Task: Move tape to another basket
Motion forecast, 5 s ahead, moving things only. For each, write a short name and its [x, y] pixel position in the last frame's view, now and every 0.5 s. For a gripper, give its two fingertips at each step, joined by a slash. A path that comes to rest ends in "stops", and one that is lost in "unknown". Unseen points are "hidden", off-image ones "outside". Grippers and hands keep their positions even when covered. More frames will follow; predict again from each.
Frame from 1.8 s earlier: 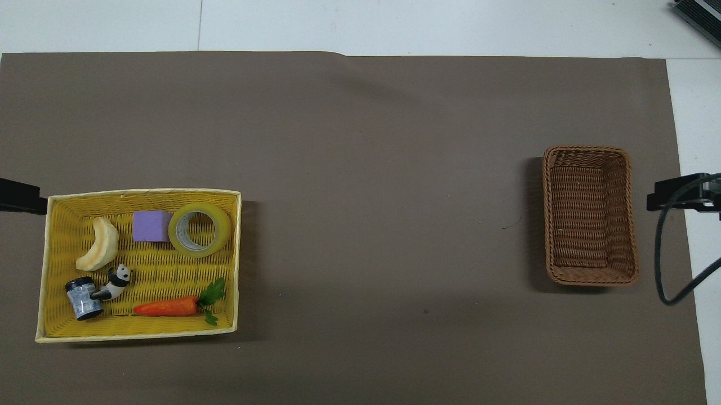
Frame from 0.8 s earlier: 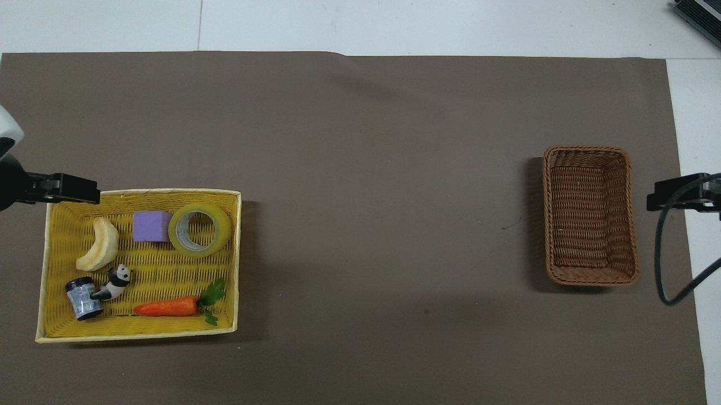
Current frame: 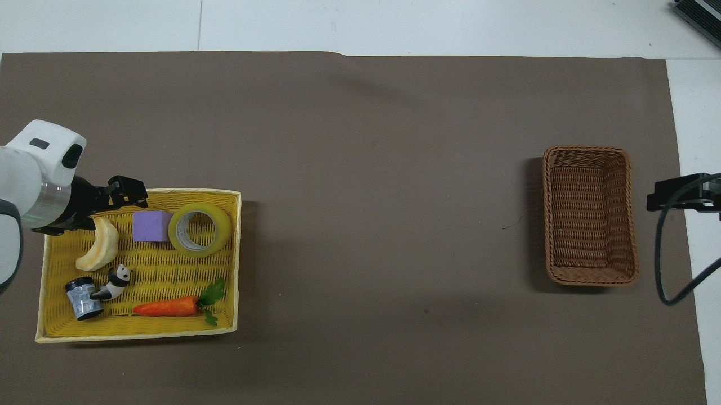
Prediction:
yellow tape roll: [199, 230] [199, 230] [199, 230] [199, 230] [199, 230] [202, 230] [204, 227] [201, 214] [193, 201] [197, 198] [230, 199]
robot's left gripper: [141, 201]/[92, 221] [163, 206]/[122, 227] [190, 217]/[154, 240] [191, 221]/[156, 243] [194, 224]/[163, 244] [201, 224]/[173, 251] [200, 229]/[181, 249] [193, 230]/[186, 238] [177, 214]/[169, 220] [179, 204]/[169, 209] [207, 207]/[197, 210]

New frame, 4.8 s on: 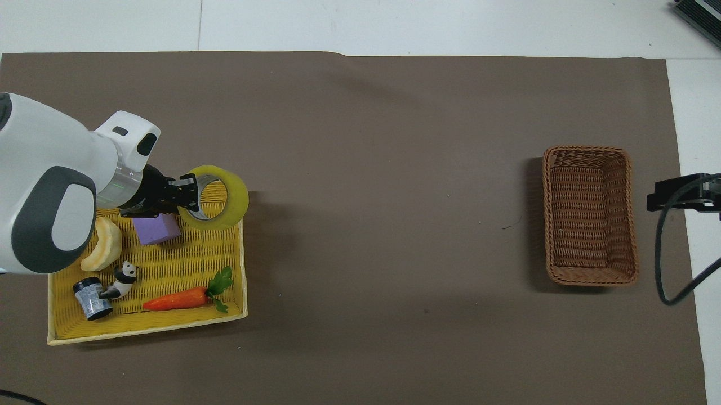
yellow tape roll: [213, 197] [260, 204] [310, 210] [324, 220] [331, 225] [331, 225] [331, 226] [331, 226] [332, 227] [341, 234] [357, 238]
robot's left gripper: [197, 206]/[186, 209] [239, 209]/[229, 212] [289, 213]/[279, 215] [302, 221]/[291, 222] [308, 225]/[298, 225] [308, 225]/[298, 226] [308, 225]/[298, 226] [308, 226]/[298, 227] [309, 226]/[298, 227] [320, 235]/[310, 235] [326, 235]/[315, 236]
robot's right gripper: [720, 212]/[653, 203] [720, 212]/[653, 203] [720, 212]/[653, 203] [720, 212]/[653, 203] [720, 212]/[653, 203] [711, 214]/[644, 207] [635, 203]/[580, 198] [560, 202]/[519, 192] [493, 207]/[458, 195] [417, 209]/[373, 197] [417, 220]/[371, 218]

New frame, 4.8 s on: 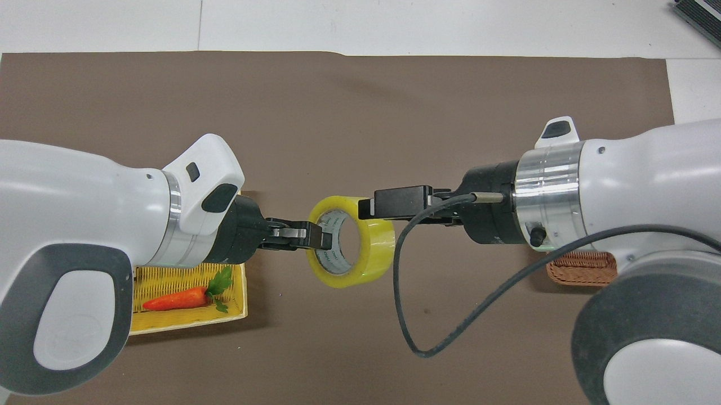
yellow tape roll: [350, 241] [368, 234] [377, 230] [403, 227] [449, 212] [530, 201] [590, 195] [604, 197] [604, 201] [598, 207] [591, 213]
robot's left gripper: [326, 239]/[315, 239] [339, 228]/[328, 228] [350, 224]/[339, 225] [356, 225]/[339, 226] [358, 220]/[310, 226] [296, 218]/[248, 226] [197, 205]/[145, 215] [137, 197]/[77, 208] [95, 185]/[35, 201] [87, 184]/[27, 201] [87, 184]/[27, 201]
robot's right gripper: [412, 215]/[365, 210] [418, 226]/[372, 224] [405, 229]/[369, 228] [397, 230]/[377, 228] [423, 211]/[423, 211] [507, 198]/[507, 198] [579, 200]/[579, 200] [594, 198]/[594, 198] [591, 206]/[591, 206] [585, 210]/[585, 210] [581, 215]/[578, 215]

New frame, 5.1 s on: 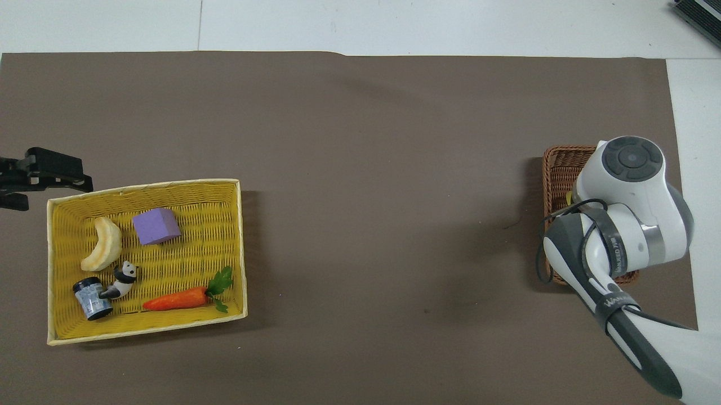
robot's right gripper: [584, 213]/[576, 217] [609, 207]/[565, 217] [625, 198]/[570, 197] [677, 195]/[612, 191] [696, 218]/[628, 215] [689, 219]/[621, 219] [685, 221]/[619, 221] [696, 218]/[628, 219] [699, 216]/[631, 217] stops

